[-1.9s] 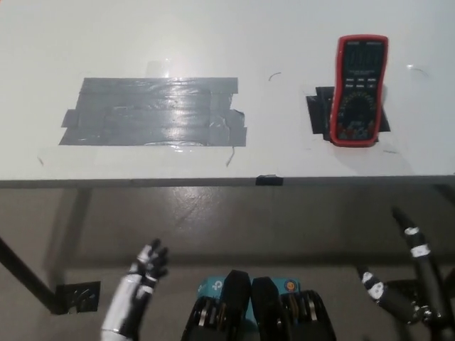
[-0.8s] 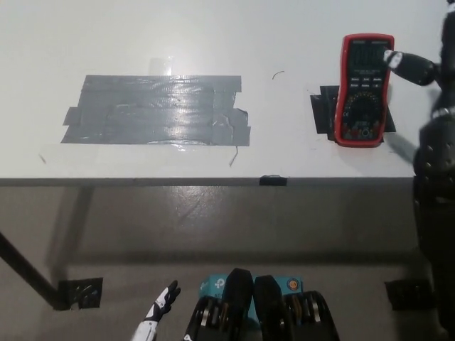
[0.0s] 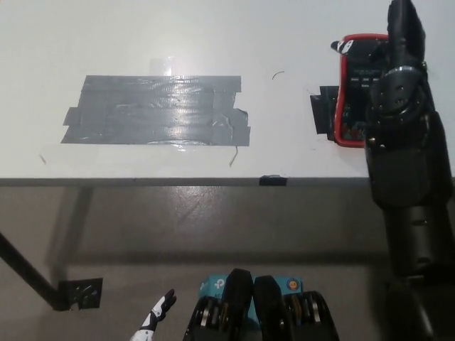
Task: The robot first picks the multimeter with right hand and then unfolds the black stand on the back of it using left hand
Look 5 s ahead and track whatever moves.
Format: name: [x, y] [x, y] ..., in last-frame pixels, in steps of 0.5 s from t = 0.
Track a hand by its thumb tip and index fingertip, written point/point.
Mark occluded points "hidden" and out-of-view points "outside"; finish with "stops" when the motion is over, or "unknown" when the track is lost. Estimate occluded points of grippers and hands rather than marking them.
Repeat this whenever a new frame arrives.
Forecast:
red multimeter with black stand: [364, 90] [364, 90] [364, 90] [364, 90] [364, 90] [364, 90] [365, 87] [370, 87] [367, 78] [374, 93] [375, 125]
left robot hand: [197, 327]/[173, 290] [198, 326]/[175, 287] [198, 326]/[177, 286] [199, 327]/[179, 286] [200, 326]/[180, 284] [201, 326]/[182, 283] [202, 325]/[183, 281] [206, 316]/[183, 274] [207, 315]/[182, 272] [202, 294]/[177, 241] [190, 248]/[173, 176]
right robot hand: [332, 45]/[399, 0] [328, 59]/[389, 0] [340, 50]/[407, 0] [334, 53]/[400, 6] [332, 64]/[395, 16] [331, 73]/[395, 26] [337, 70]/[393, 51] [352, 62]/[405, 69] [355, 48]/[395, 67] [375, 60]/[399, 87] [386, 94]/[388, 109]

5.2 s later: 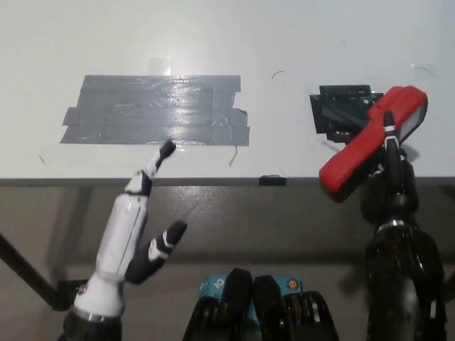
red multimeter with black stand: [374, 142] [357, 129] [353, 148] [356, 159] [359, 151] [365, 138] [368, 132] [362, 131] [332, 146] [344, 155] [367, 149]
left robot hand: [183, 223]/[171, 141] [184, 174]/[175, 82] [189, 217]/[196, 48] [196, 294]/[233, 28] [209, 286]/[258, 23] [229, 235]/[252, 15] [238, 232]/[254, 14] [242, 239]/[252, 18] [235, 252]/[240, 38] [241, 258]/[241, 49] [234, 310]/[247, 91]
right robot hand: [388, 112]/[380, 118] [378, 98]/[341, 102] [390, 118]/[325, 82] [400, 130]/[319, 72] [402, 123]/[328, 66] [405, 111]/[343, 57] [406, 106]/[350, 52] [399, 105]/[347, 60] [367, 116]/[303, 79] [394, 128]/[304, 73] [428, 125]/[331, 62]

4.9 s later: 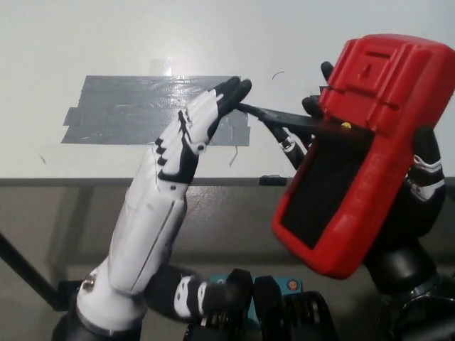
red multimeter with black stand: [365, 152] [373, 143] [372, 143] [366, 145] [368, 145] [373, 140] [376, 134] [386, 125] [399, 111] [400, 70] [387, 50]
left robot hand: [235, 295]/[236, 79] [234, 340]/[270, 115] [253, 322]/[281, 91] [289, 275]/[302, 28] [304, 282]/[310, 62] [315, 306]/[296, 77] [312, 311]/[290, 86] [304, 323]/[288, 109] [295, 324]/[281, 116] [230, 309]/[214, 129] [208, 323]/[180, 188]
right robot hand: [424, 129]/[326, 64] [437, 116]/[342, 57] [434, 116]/[341, 57] [422, 119]/[333, 60] [423, 119]/[334, 60] [432, 112]/[342, 55] [436, 110]/[348, 49] [450, 112]/[365, 37] [454, 102]/[382, 25] [454, 53]/[399, 6] [402, 16]/[381, 21]

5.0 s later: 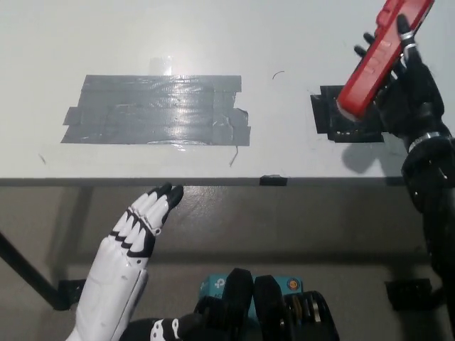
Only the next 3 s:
red multimeter with black stand: [387, 50] [363, 109] [336, 104] [327, 106] stops
left robot hand: [208, 323]/[180, 188] [212, 332]/[183, 210] [213, 336]/[182, 223] [201, 334]/[170, 217] [197, 299]/[171, 181] [195, 252]/[173, 148] [178, 205]/[161, 124]
right robot hand: [402, 16]/[381, 21] [352, 81]/[385, 92] [315, 94]/[351, 63] [331, 91]/[362, 47] [344, 27]/[383, 9] [319, 79]/[349, 6] [314, 136]/[345, 43]

